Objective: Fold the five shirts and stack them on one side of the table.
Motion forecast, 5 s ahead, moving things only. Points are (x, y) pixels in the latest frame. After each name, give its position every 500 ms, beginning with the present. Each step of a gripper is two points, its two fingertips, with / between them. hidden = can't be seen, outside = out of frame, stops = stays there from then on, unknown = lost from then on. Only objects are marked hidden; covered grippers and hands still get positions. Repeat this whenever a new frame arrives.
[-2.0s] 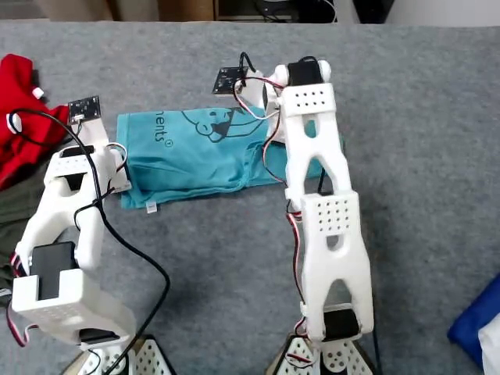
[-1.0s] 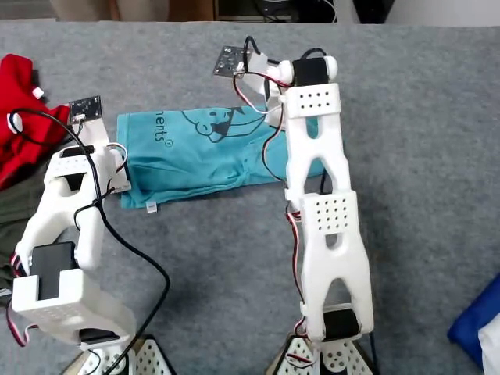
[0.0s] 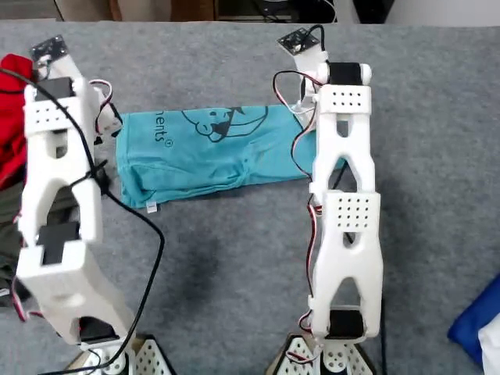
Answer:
teal printed shirt: (227, 149) (227, 149) (227, 149) (226, 151) (226, 151) (228, 150) (246, 145) (274, 138) (284, 135) (283, 140) (282, 141)
left gripper: (119, 138)/(102, 149) (129, 141)/(103, 155) (144, 148)/(115, 159) (138, 155)/(124, 158) (137, 155)/(126, 158) (136, 153)/(129, 155) (196, 120)/(190, 122) (273, 111)/(266, 114) (312, 123)/(297, 128) (301, 103)/(283, 122) (287, 113)/(271, 126)
right gripper: (320, 138)/(327, 134) (326, 139)/(333, 136) (327, 142)/(334, 139) (327, 142)/(334, 139) (327, 142)/(334, 139) (327, 142)/(334, 139) (373, 138)/(381, 138) (393, 141)/(401, 141) (400, 142)/(408, 143) stops

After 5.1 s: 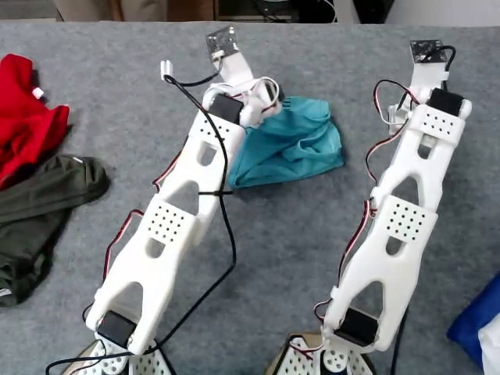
left gripper: (284, 117)/(270, 127) (286, 133)/(275, 138) (293, 143)/(284, 146) (301, 147)/(294, 150) (316, 152)/(309, 154) (280, 127)/(273, 129) (202, 122)/(193, 124) (167, 146)/(157, 147) (162, 175)/(152, 176) (162, 192)/(152, 193) (162, 191)/(152, 192)
right gripper: (401, 142)/(409, 143) (401, 142)/(409, 143) (401, 142)/(409, 143) (401, 142)/(409, 143) (401, 142)/(409, 143) (402, 143)/(410, 144) (350, 129)/(358, 126) (328, 127)/(336, 124) (308, 128)/(316, 124) (289, 132)/(297, 128) (284, 139)/(291, 135)

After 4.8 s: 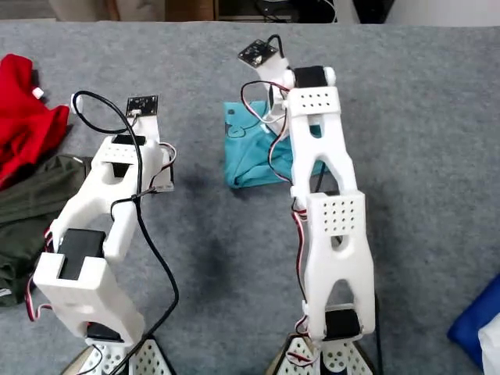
left gripper: (162, 191)/(152, 192) (162, 191)/(152, 192) (162, 191)/(152, 192) (162, 191)/(152, 192) (162, 191)/(152, 192) (162, 191)/(152, 192) (162, 191)/(152, 192) (162, 191)/(152, 192) (162, 191)/(152, 192) (169, 187)/(160, 188) (205, 165)/(196, 167)
right gripper: (283, 140)/(291, 136) (285, 137)/(293, 133) (305, 142)/(312, 138) (316, 157)/(322, 153) (319, 173)/(326, 170) (326, 184)/(334, 182) (324, 153)/(332, 150) (320, 144)/(329, 142) (316, 135)/(326, 134) (314, 130)/(325, 130) (320, 142)/(330, 141)

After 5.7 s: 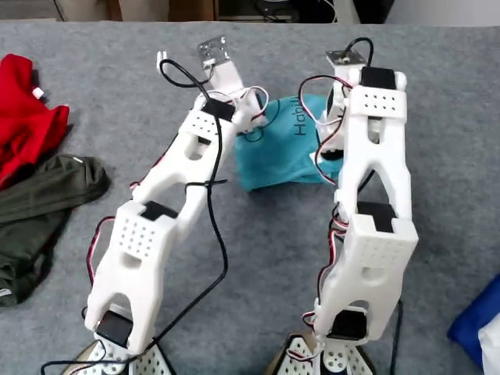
teal printed shirt: (291, 140) (291, 139) (291, 139) (291, 139) (291, 139) (291, 139) (291, 139) (291, 139) (292, 138) (294, 137) (328, 144)
left gripper: (255, 134)/(246, 137) (256, 130)/(248, 133) (258, 126)/(249, 130) (250, 139)/(241, 140) (217, 127)/(209, 128) (180, 128)/(171, 130) (132, 143)/(123, 146) (102, 148)/(94, 152) stops
right gripper: (328, 159)/(337, 158) (341, 154)/(350, 154) (353, 149)/(362, 150) (360, 148)/(370, 149) (355, 161)/(362, 165) (335, 165)/(341, 172) (308, 154)/(314, 169) (304, 148)/(309, 167) (306, 154)/(311, 163) (314, 154)/(318, 161) (359, 145)/(363, 152)

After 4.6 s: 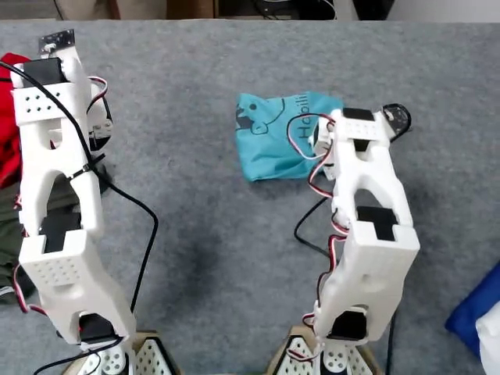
teal printed shirt: (295, 137) (336, 145) (456, 199) hidden hidden hidden (498, 322) hidden (497, 333) stops
left gripper: (102, 148)/(94, 152) (102, 148)/(94, 152) (102, 148)/(94, 152) (93, 149)/(84, 153) (80, 151)/(73, 155) (73, 141)/(65, 145) (73, 141)/(65, 145) (74, 145)/(65, 149) (75, 165)/(66, 169) (84, 225)/(74, 227) (67, 263)/(56, 267)
right gripper: (316, 154)/(320, 161) (370, 143)/(374, 150) outside outside outside outside outside outside (409, 207)/(418, 212) (382, 233)/(392, 236) (361, 260)/(372, 260)

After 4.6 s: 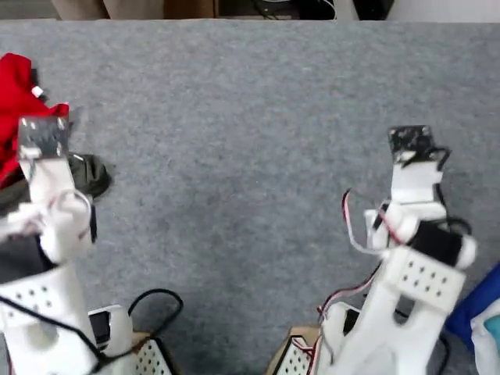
red shirt: (20, 123) (20, 123) (20, 123) (20, 123) (20, 123) (20, 123) (28, 116) (84, 97) (209, 166) (227, 199) (225, 202)
left gripper: (86, 238)/(76, 241) (62, 270)/(52, 274) outside outside outside outside (17, 123)/(9, 129) (100, 88)/(92, 93) (238, 169)/(229, 169) (309, 197)/(270, 205) (167, 114)/(131, 155)
right gripper: (375, 240)/(385, 242) (358, 265)/(369, 264) (338, 273)/(348, 270) (334, 274)/(345, 270) (335, 256)/(345, 252) (331, 228)/(341, 225) (334, 223)/(345, 220) (366, 223)/(376, 223) (410, 228)/(420, 229) (420, 238)/(430, 240) (345, 205)/(356, 201)

